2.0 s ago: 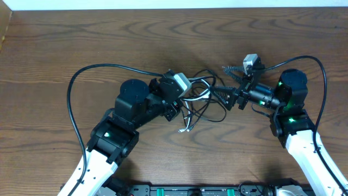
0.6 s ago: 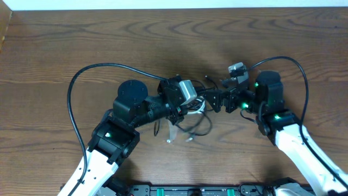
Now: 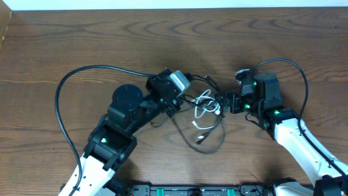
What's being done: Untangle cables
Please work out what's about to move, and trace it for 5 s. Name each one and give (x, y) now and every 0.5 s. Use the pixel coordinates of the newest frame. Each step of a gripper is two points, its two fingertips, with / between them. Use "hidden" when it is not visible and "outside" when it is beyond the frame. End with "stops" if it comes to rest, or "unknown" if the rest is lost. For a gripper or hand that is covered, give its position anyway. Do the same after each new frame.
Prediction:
white cable: (206, 107) (227, 105) (225, 103) (223, 102) (222, 102) (219, 104) (214, 103) (204, 96) (196, 84) (194, 79) (195, 80)
long black cable: (198, 111) (212, 112) (213, 112) (214, 112) (214, 112) (213, 114) (209, 114) (201, 108) (201, 100) stops
short black cable: (202, 103) (219, 103) (220, 101) (221, 100) (220, 100) (218, 102) (213, 102) (205, 97) (202, 89) (198, 88) (197, 92)
robot's left gripper: (190, 74)/(191, 75) (150, 56)/(151, 57) (124, 59)/(125, 60) (143, 69)/(157, 73) (158, 73)/(176, 81) (160, 75)/(178, 83) (163, 77)/(180, 85) (163, 81)/(180, 89) (172, 86)/(188, 95) (176, 88)/(191, 98) (176, 84)/(192, 95)
robot's right gripper: (217, 96)/(235, 93) (236, 93)/(255, 95) (237, 92)/(256, 94) (225, 97)/(243, 92) (216, 102)/(236, 94) (213, 107)/(230, 100) (221, 104)/(221, 104) (209, 93)/(209, 93) (204, 76)/(204, 76) stops

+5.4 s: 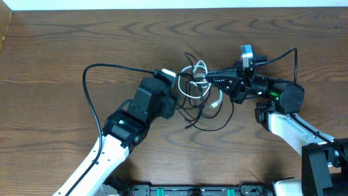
white cable: (196, 83) (197, 90) (202, 92) (203, 91) (203, 90) (202, 90) (202, 89) (200, 86) (197, 82) (199, 81) (201, 83)
long black cable: (201, 100) (200, 109) (199, 113) stops
short black cable: (196, 96) (197, 105) (199, 109) (199, 110) (199, 110) (199, 110) (198, 110) (196, 108) stops
robot's left gripper: (160, 86)/(177, 93) (155, 84)/(165, 88) (159, 80)/(170, 85) (170, 76)/(187, 85) (182, 73)/(198, 85) (188, 70)/(201, 82) (195, 73)/(196, 74) (199, 59)/(200, 60) (197, 54)/(198, 55) (190, 53)/(191, 54) (190, 56)/(191, 57)
robot's right gripper: (207, 77)/(207, 77) (209, 75)/(209, 75) (209, 74)/(209, 74) (210, 73)/(210, 73) (212, 76)/(212, 76) (207, 80)/(207, 80) (205, 81)/(205, 81) (205, 82)/(205, 82) (204, 82)/(204, 82) (202, 82)/(202, 82) (219, 70)/(219, 70)

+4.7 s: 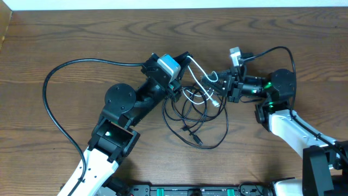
white cable: (201, 82) (202, 84) (206, 84) (218, 96) (226, 106) (225, 102) (225, 101) (223, 101) (221, 102) (220, 102) (218, 101)
robot's left gripper: (190, 54)/(191, 55) (190, 56)/(191, 57) (195, 57)/(196, 57) (225, 69)/(226, 70) (222, 70)/(239, 89) (195, 78)/(214, 92) (186, 88)/(205, 101) (166, 72)/(190, 82) (138, 72)/(164, 78) stops
robot's right gripper: (204, 80)/(204, 80) (226, 67)/(226, 67) (231, 65)/(231, 65) (257, 61)/(257, 61) (264, 63)/(264, 63) (263, 65)/(263, 65) (262, 65)/(262, 65) (218, 83)/(219, 83) (200, 102)/(205, 101) (203, 111)/(208, 111) (207, 104)/(217, 102)

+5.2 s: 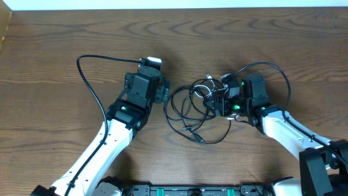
white cable: (217, 100) (216, 100) (216, 99) (216, 98) (219, 92) (225, 84) (240, 73) (276, 54) hidden hidden hidden
long black cable: (196, 111) (196, 111) (196, 111) (196, 112) (199, 114) (202, 115) stops
short black cable: (194, 108) (194, 108) (194, 108) (194, 108) (198, 109) (201, 110) stops
robot's right gripper: (203, 103)/(214, 100) (199, 104)/(208, 100) (203, 99)/(203, 99) (196, 87)/(196, 87) (211, 80)/(211, 80) (223, 67)/(223, 67) (240, 46)/(240, 46) (288, 23)/(288, 23) outside outside outside

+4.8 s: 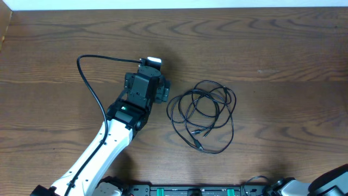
long black cable: (202, 115) (202, 115) (202, 115) (202, 115) (202, 115) (202, 115) (202, 115) (202, 115) (204, 108) (206, 97) (208, 96)
short black cable: (203, 111) (203, 111) (203, 111) (203, 111) (203, 111) (203, 111) (203, 111) (203, 111) (204, 104) (206, 95) (207, 93)
robot's right gripper: outside outside outside (326, 83)/(341, 103) (282, 78)/(301, 93) (251, 85)/(271, 95) (217, 97)/(238, 93) (208, 102)/(225, 96) (211, 108)/(214, 107) (213, 93)/(213, 93) (219, 78)/(219, 78)

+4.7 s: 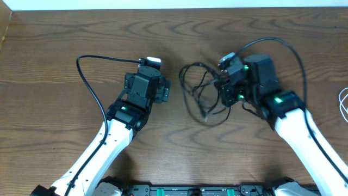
long black cable: (207, 93) (208, 98) (209, 102) (209, 102) (208, 102) (223, 76) (239, 50) (268, 49) (282, 45) (283, 49) (284, 53)
robot's left gripper: (138, 74)/(163, 80) (138, 74)/(163, 80) (138, 74)/(163, 80) (138, 74)/(163, 80) (138, 74)/(163, 80) (138, 74)/(163, 80) (138, 74)/(163, 80) (138, 74)/(163, 80) (138, 74)/(163, 80) (138, 74)/(163, 80) (163, 72)/(186, 82)
robot's right gripper: (215, 83)/(215, 83) (213, 83)/(225, 75) (212, 89)/(232, 79) (206, 98)/(220, 91) (205, 98)/(205, 98) (220, 38)/(220, 38) (253, 12)/(253, 12) outside outside outside outside

